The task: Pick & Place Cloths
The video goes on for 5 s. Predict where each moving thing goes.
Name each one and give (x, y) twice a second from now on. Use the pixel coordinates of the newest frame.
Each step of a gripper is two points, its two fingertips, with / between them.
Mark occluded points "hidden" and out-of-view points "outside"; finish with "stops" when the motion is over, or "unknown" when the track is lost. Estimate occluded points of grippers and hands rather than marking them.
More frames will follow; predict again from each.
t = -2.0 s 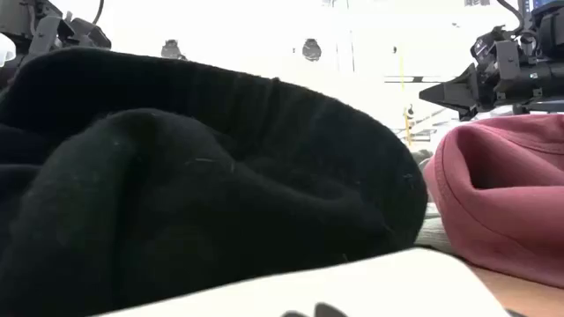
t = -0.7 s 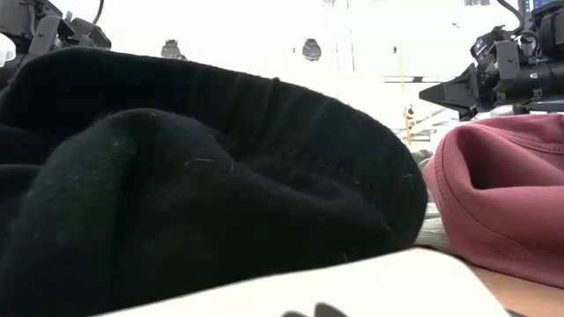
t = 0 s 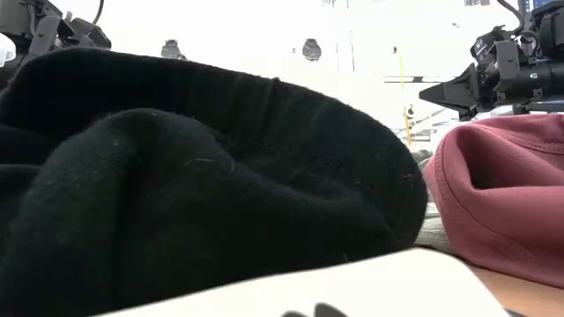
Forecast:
robot's left gripper: (162, 94)/(148, 74) (162, 94)/(148, 74) (162, 94)/(148, 74) (162, 94)/(148, 74) (158, 35)/outside outside outside outside outside outside outside
robot's right gripper: (421, 109)/(421, 109) (421, 109)/(421, 109) (421, 105)/(421, 105) (427, 41)/(427, 41) stops

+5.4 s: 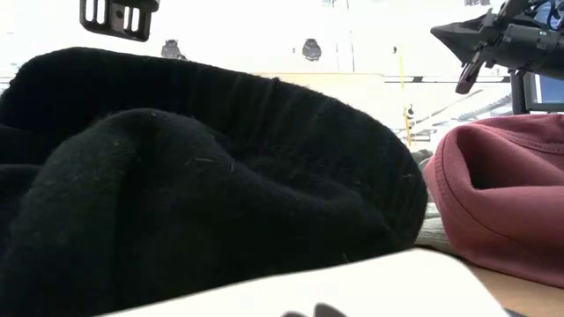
black cloth with white tag: (201, 176) (201, 176) (201, 176) (201, 176) (201, 176) (199, 171) (196, 163) (192, 154) (284, 54) hidden hidden
robot's left gripper: outside outside (240, 32)/outside (257, 87)/(257, 21) (261, 103)/(239, 55) (256, 161)/(225, 140) (252, 157)/(244, 154) (267, 22)/(267, 22) outside outside outside
robot's right gripper: (426, 44)/(426, 44) (425, 46)/(425, 46) (425, 47)/(425, 47) (424, 51)/(424, 51) (424, 52)/(424, 52) (422, 58)/(422, 58) stops

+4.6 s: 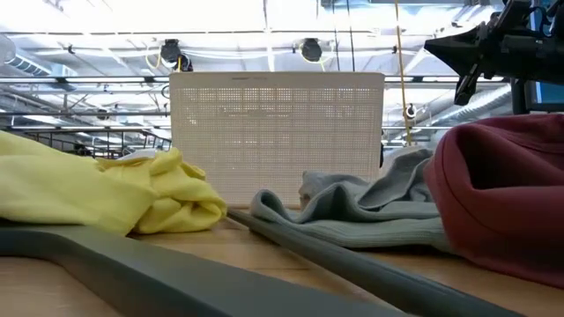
black cloth with white tag: hidden hidden hidden hidden (269, 6) (179, 19) (166, 28) (153, 37) (141, 46) (133, 55) (132, 74)
robot's left gripper: outside outside outside outside outside outside outside outside outside (145, 9)/(145, 9) (147, 36)/(147, 36)

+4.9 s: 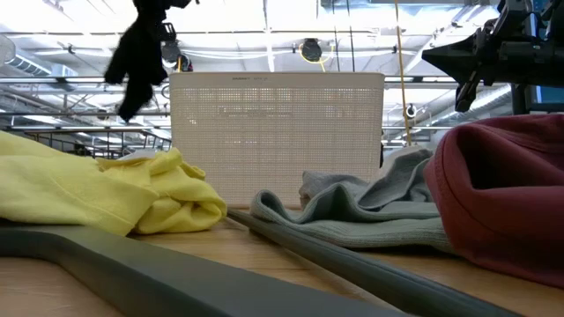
black cloth with white tag: (137, 65) (113, 109) (126, 137) (115, 155) (113, 157) (109, 157) stops
robot's left gripper: (146, 25)/(146, 25) (127, 71)/(127, 71) (121, 107)/(121, 107) (113, 146)/(113, 146) (112, 150)/(113, 150) (109, 151)/(120, 153) (94, 139)/(115, 143) (137, 101)/(157, 100) (173, 64)/(186, 52) (204, 10)/outside outside
robot's right gripper: (420, 70)/(420, 70) (420, 70)/(420, 70) (420, 70)/(420, 70) (420, 70)/(420, 70) (421, 66)/(421, 66) (421, 64)/(420, 67) (425, 52)/(421, 66) (441, 11)/(432, 27) (436, 20)/(434, 25) (426, 12)/(426, 12) outside

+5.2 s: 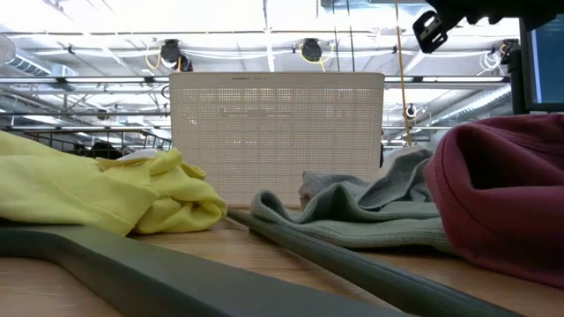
gray cloth: (381, 185) (381, 185) (381, 185) (381, 185) (381, 185) (381, 186) (380, 190) (380, 192) (392, 190) (394, 122) (375, 12)
robot's right gripper: outside (427, 21)/(427, 21) (432, 64)/(427, 67) (434, 91)/(413, 97) (457, 151)/(420, 152) (444, 176)/(407, 169) (430, 215)/(395, 204) (436, 238)/(412, 230) (443, 235)/(442, 235) (439, 137)/(438, 137) outside

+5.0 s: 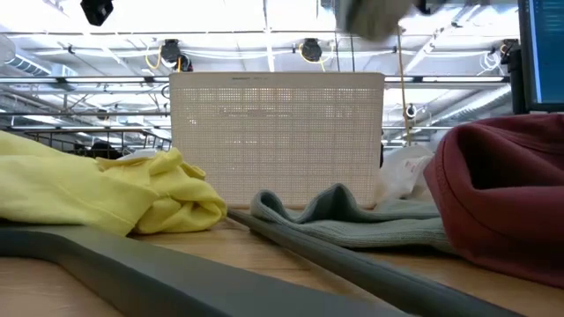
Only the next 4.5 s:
gray cloth: (375, 12) hidden hidden hidden (313, 11) (308, 15) (306, 20) (319, 23) (319, 21) (329, 12)

